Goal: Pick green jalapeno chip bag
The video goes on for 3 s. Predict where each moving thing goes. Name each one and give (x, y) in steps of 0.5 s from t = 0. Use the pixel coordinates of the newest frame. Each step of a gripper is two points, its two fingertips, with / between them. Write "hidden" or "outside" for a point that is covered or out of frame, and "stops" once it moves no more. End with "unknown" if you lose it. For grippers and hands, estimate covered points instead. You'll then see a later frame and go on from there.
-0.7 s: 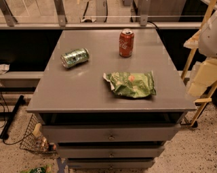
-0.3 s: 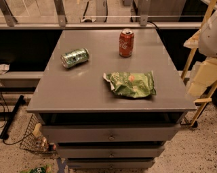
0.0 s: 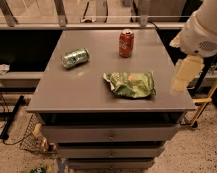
robot gripper: (174, 94)/(173, 82) (159, 93)/(158, 82) (153, 97)/(152, 85) (148, 101)/(148, 88) (144, 98)/(145, 86) (141, 91)/(143, 82) (144, 81)/(145, 76)

